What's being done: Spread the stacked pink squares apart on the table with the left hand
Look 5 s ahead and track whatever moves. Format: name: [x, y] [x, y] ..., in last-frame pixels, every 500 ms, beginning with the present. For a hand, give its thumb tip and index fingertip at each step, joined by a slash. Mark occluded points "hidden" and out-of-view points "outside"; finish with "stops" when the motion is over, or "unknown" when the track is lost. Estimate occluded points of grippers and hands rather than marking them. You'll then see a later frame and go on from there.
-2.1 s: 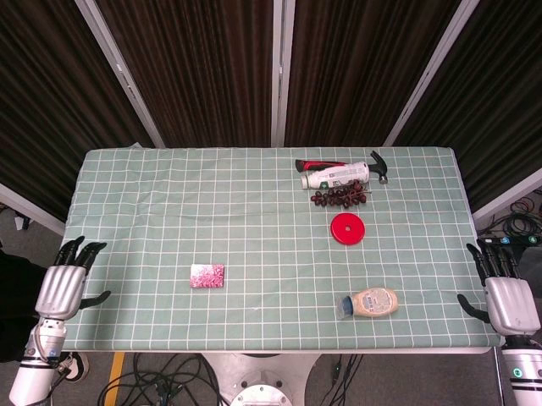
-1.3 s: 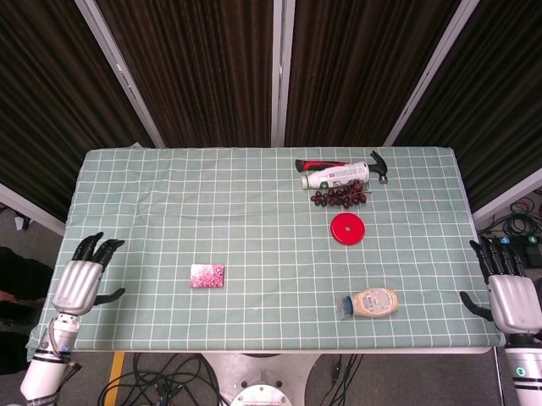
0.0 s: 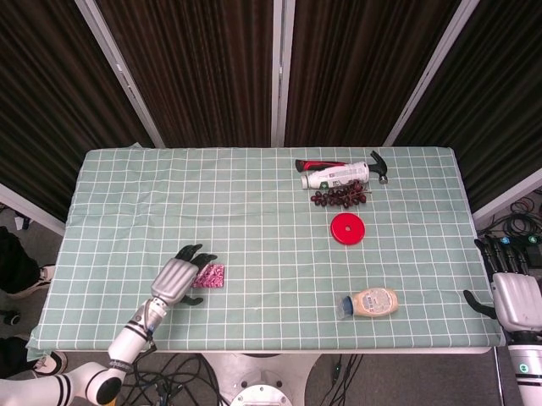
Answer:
pink patterned card: [207, 276] [207, 276] [207, 276] [207, 276] [207, 275] [207, 275] [203, 270] [191, 256] [177, 242] [180, 246] [180, 246]
left robot hand: [203, 299]/[218, 256] [207, 294]/[219, 254] [208, 289]/[221, 252] [210, 288]/[222, 252] [210, 288]/[221, 253] [210, 287]/[220, 254] [206, 282]/[216, 249] [194, 267]/[202, 234] [181, 253]/[186, 220] [185, 263]/[193, 222] [200, 282]/[212, 240]

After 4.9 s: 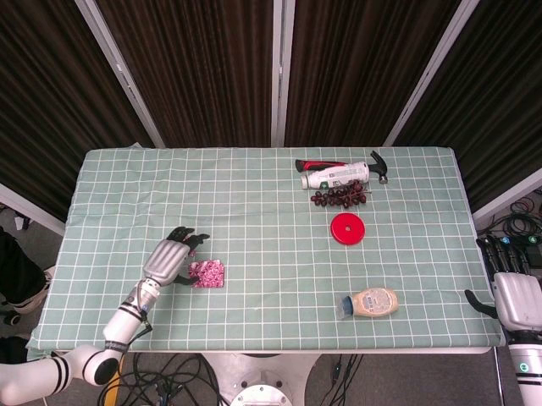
pink patterned card: [205, 272] [205, 273] [206, 274] [206, 275] [206, 275] [207, 275] [207, 273] [202, 270] [188, 270] [168, 282] [160, 286]
left robot hand: [198, 277]/[210, 236] [204, 292]/[216, 250] [205, 293]/[217, 252] [207, 291]/[218, 251] [208, 289]/[217, 250] [208, 288]/[217, 250] [209, 287]/[218, 249] [204, 283]/[212, 245] [190, 284]/[196, 245] [169, 296]/[175, 256] [162, 300]/[167, 261]

